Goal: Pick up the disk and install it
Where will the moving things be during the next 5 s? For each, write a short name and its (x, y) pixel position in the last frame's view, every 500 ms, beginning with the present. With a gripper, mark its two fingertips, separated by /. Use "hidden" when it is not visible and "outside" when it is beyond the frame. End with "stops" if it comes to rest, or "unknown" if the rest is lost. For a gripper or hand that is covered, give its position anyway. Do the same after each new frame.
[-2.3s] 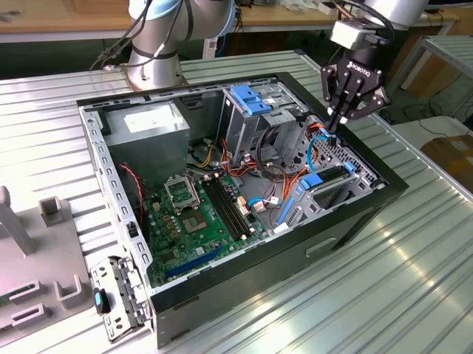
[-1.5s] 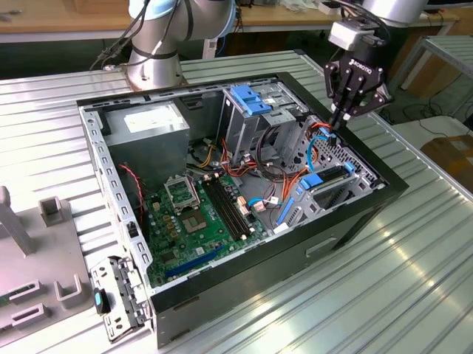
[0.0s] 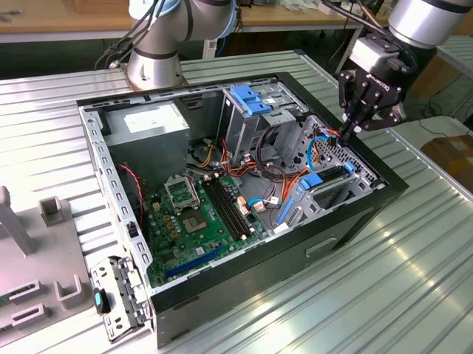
red and orange power cable: (323, 138) (322, 140) (322, 141) (322, 144) (324, 148) (325, 151) (325, 152) stops
gripper: (346, 133)/(349, 135) (342, 134)/(345, 136) (340, 135)/(343, 137) (346, 141)/(349, 144) (349, 150)/(351, 153) (347, 153)/(349, 156) (346, 154)/(348, 157) (344, 155)/(346, 158) (343, 157)/(345, 160) stops

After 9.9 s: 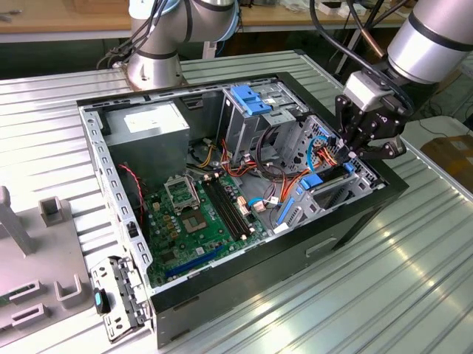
gripper: (343, 158)/(343, 158) (343, 158)/(344, 158) (343, 158)/(344, 158) (344, 154)/(345, 154) (348, 146)/(348, 146) (341, 139)/(342, 139) (336, 133)/(336, 133) (336, 132)/(337, 133) (329, 125)/(339, 136) (329, 130)/(339, 141) (329, 131)/(339, 142)

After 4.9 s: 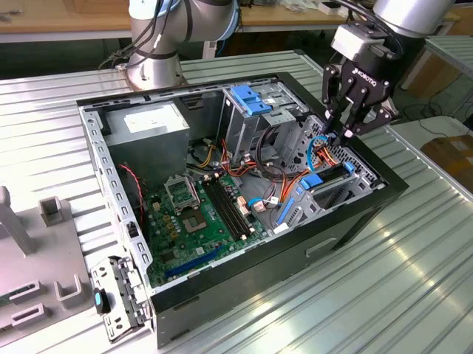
gripper: (330, 132)/(341, 143) (330, 134)/(341, 143) (330, 136)/(341, 144) (334, 140)/(337, 142) (337, 145)/(340, 147) (334, 147)/(337, 150) (331, 150)/(334, 153) (333, 157)/(336, 160) (330, 155)/(333, 158) (332, 159)/(335, 162) (334, 161)/(337, 164)

